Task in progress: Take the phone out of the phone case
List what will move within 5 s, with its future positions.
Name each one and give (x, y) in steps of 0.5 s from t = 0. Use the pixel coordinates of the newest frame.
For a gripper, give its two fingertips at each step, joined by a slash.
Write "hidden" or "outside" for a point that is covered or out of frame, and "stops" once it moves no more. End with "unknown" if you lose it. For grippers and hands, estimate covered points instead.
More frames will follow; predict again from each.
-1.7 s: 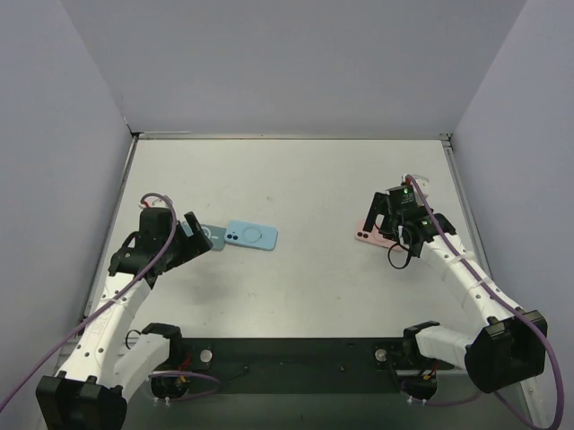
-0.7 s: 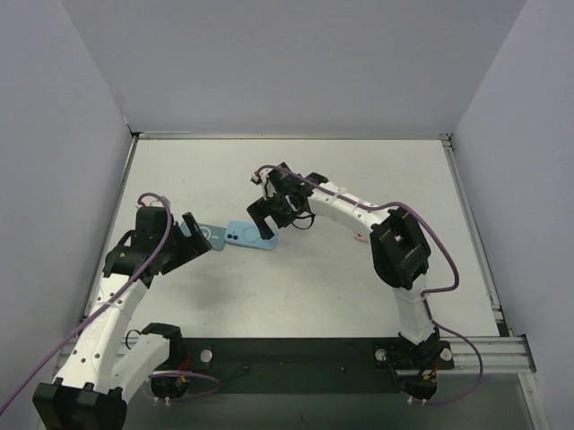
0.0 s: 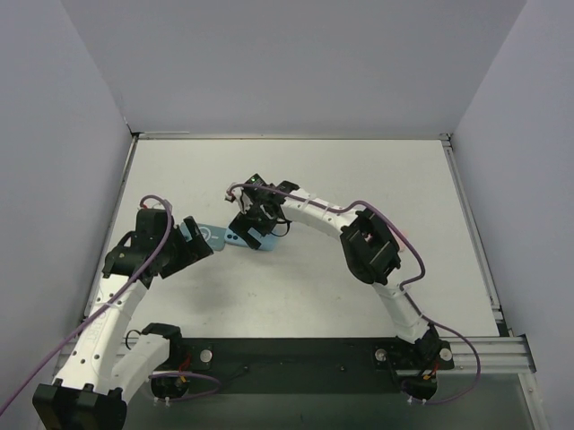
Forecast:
light blue phone case: (251, 236) (257, 239) (262, 243) (280, 245) (279, 257) (277, 263) (274, 261) hidden hidden (293, 245) (290, 238)
teal phone: (251, 236) (257, 239) (262, 243) (280, 245) (279, 257) (277, 263) hidden hidden hidden hidden (286, 232)
robot's left gripper: (184, 265)/(211, 251) (186, 267)/(213, 254) (191, 272)/(216, 256) (213, 267)/(233, 250) (243, 262)/(262, 245) (260, 256)/(271, 248) (265, 246)/(268, 244) (263, 236)/(266, 234) (261, 242)/(264, 240) (256, 247)/(280, 232) (247, 237)/(263, 222)
robot's right gripper: (251, 247)/(268, 224) (253, 247)/(268, 227) (260, 250)/(275, 236) (274, 251)/(293, 253) (272, 262)/(291, 265) (268, 269)/(287, 271) (272, 265)/(302, 260) (266, 267)/(292, 250) (274, 262)/(284, 254) (279, 259)/(283, 257) (299, 238)/(303, 237)

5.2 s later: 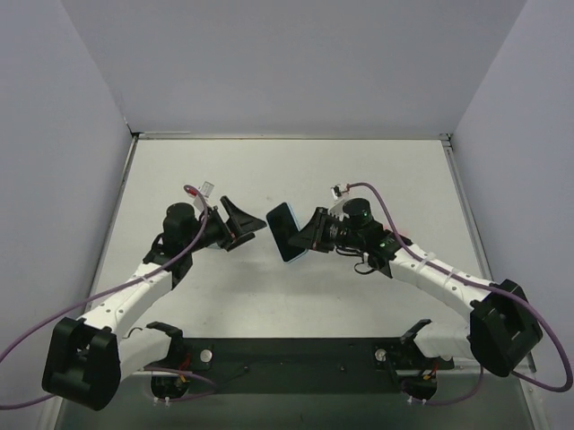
light blue phone case: (287, 232) (274, 230) (266, 227) (266, 224) (264, 223) (252, 204) (244, 188) (236, 175) (231, 165) (232, 168) (231, 171)
teal phone: (286, 232) (273, 230) (266, 227) (266, 224) (264, 223) (252, 204) (244, 188) (236, 175) (231, 164) (232, 168) (231, 171)
robot's left gripper: (254, 234)/(265, 222) (263, 227)/(268, 219) (266, 219)/(266, 218) (264, 217)/(265, 216) (263, 215)/(263, 213) (251, 197)/(250, 195) (242, 180)/(241, 179) (232, 168)/(230, 166) (227, 157)/(225, 155) (229, 160)/(228, 159) (229, 164)/(228, 162)
robot's right gripper: (289, 241)/(292, 242) (271, 240)/(272, 241) (269, 235)/(271, 240) (281, 232)/(282, 242) (283, 237)/(283, 238) (278, 213)/(277, 215) (274, 187)/(272, 190) (268, 171)/(266, 175) (265, 163)/(262, 166) (263, 173)/(263, 176) (252, 178)/(252, 181)

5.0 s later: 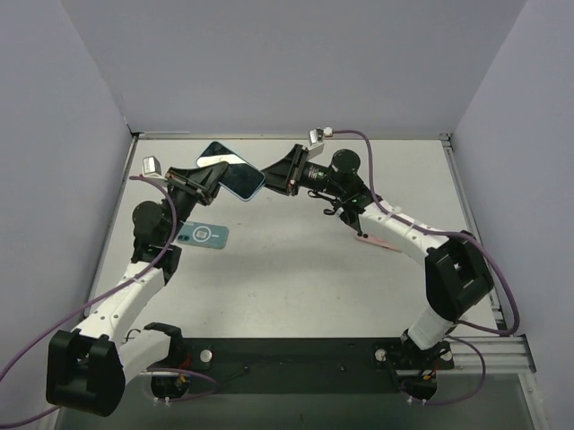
light blue phone case: (231, 171) (230, 169) (270, 194) (314, 218) hidden hidden hidden hidden (301, 227) (333, 213) (383, 198)
teal phone: (231, 171) (230, 168) (269, 192) (312, 217) hidden hidden hidden hidden (276, 231) stops
robot's left gripper: (229, 164)/(228, 162) (229, 161)/(228, 160) (257, 200)/(259, 186) (254, 221)/(259, 206) (251, 227)/(257, 212) (250, 231)/(257, 216) (249, 233)/(256, 218) (249, 236)/(256, 220) (250, 239)/(258, 224) (251, 251)/(263, 236) (250, 253)/(262, 238)
robot's right gripper: (252, 178)/(253, 181) (245, 179)/(245, 181) (284, 200)/(286, 201) (316, 231)/(320, 230) (318, 258)/(322, 257) (317, 258)/(321, 257) (314, 253)/(317, 252) (308, 247)/(312, 248) (299, 243)/(302, 243) (327, 246)/(330, 246) (384, 187)/(388, 191)

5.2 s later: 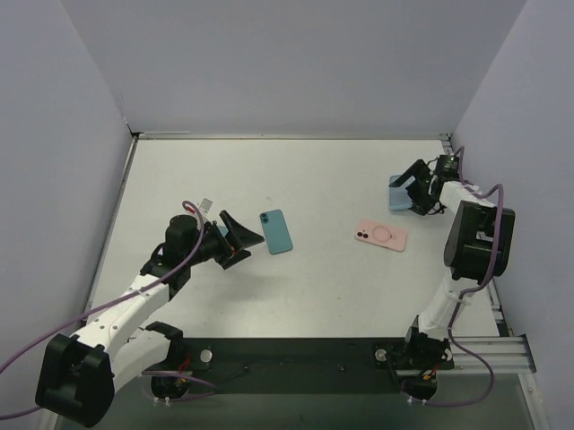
phone in pink case: (381, 235) (381, 235) (371, 239) (355, 247) (345, 251) (324, 267) (305, 277) (301, 276) (298, 274) (296, 275) hidden
robot's left gripper: (250, 252)/(262, 237) (250, 250)/(263, 235) (249, 250)/(263, 236) (250, 251)/(263, 236) (248, 252)/(262, 238) (263, 263)/(280, 249) (280, 275)/(298, 261) (297, 267)/(299, 265) (290, 259)/(293, 257) (282, 260)/(285, 258) (279, 261)/(282, 259)
robot's right gripper: (390, 186)/(406, 206) (390, 197)/(413, 217) (372, 213)/(395, 230) (339, 250)/(369, 256) (337, 258)/(361, 259) (310, 279)/(331, 280) (296, 289)/(314, 290) (293, 292)/(311, 292) (288, 280)/(314, 270) (286, 282)/(307, 268) (288, 282)/(294, 277)

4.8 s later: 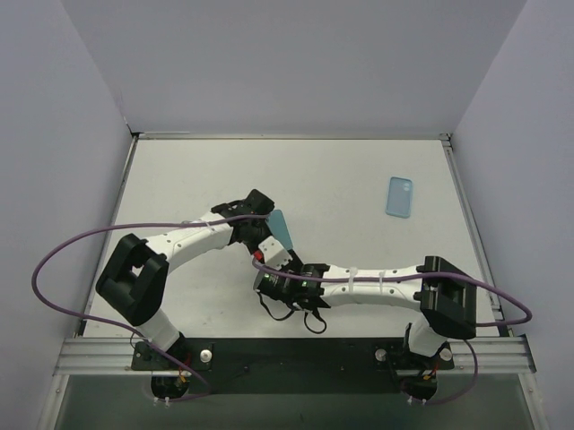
phone in pink case: hidden hidden hidden (306, 235) (288, 232) (279, 230) (270, 229) (262, 228) (261, 228) stops
robot's left gripper: (279, 262)/(282, 260) (279, 260)/(282, 258) (281, 253)/(300, 236) (267, 238)/(277, 226) (274, 233)/(279, 224) (275, 228)/(277, 221) (274, 222)/(274, 221) (262, 216)/(262, 214) (260, 217)/(260, 215) stops
robot's right gripper: (287, 283)/(299, 274) (291, 278)/(295, 276) (305, 259)/(309, 258) (304, 243)/(306, 244) (289, 240)/(291, 241) (276, 244)/(277, 245) (271, 244)/(271, 247) (289, 240)/(292, 248) (282, 236)/(282, 240) (280, 237)/(280, 243) (276, 235)/(276, 240)

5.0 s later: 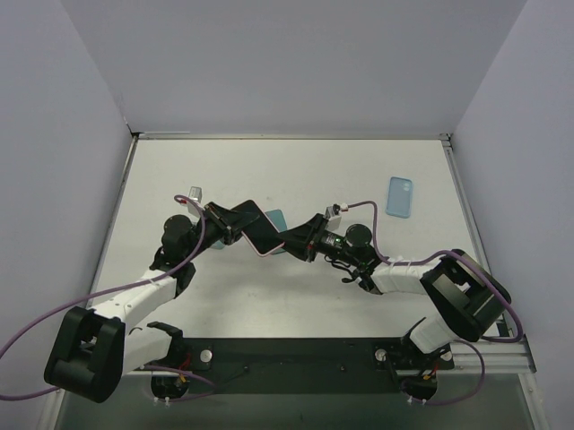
phone in pink case: (257, 228) (257, 221) (242, 177) (233, 152) (222, 136) (226, 139) (226, 141) (221, 149) (216, 155) (211, 154) (265, 190)
robot's left gripper: (257, 216)/(257, 214) (256, 209)/(256, 207) (240, 162)/(239, 161) (229, 136)/(227, 135) (216, 120)/(214, 119) (219, 119)/(216, 118) (226, 124)/(223, 123) (222, 131)/(220, 130) (220, 137)/(218, 136) (213, 136)/(211, 135) (260, 180)/(251, 170)
robot's right gripper: (276, 235)/(276, 240) (277, 227)/(276, 230) (269, 175)/(267, 179) (264, 145)/(261, 150) (256, 127)/(252, 131) (256, 135)/(252, 139) (257, 152)/(256, 154) (246, 165)/(247, 166) (234, 178)/(236, 180) (226, 177)/(227, 177) (283, 197)/(285, 198)

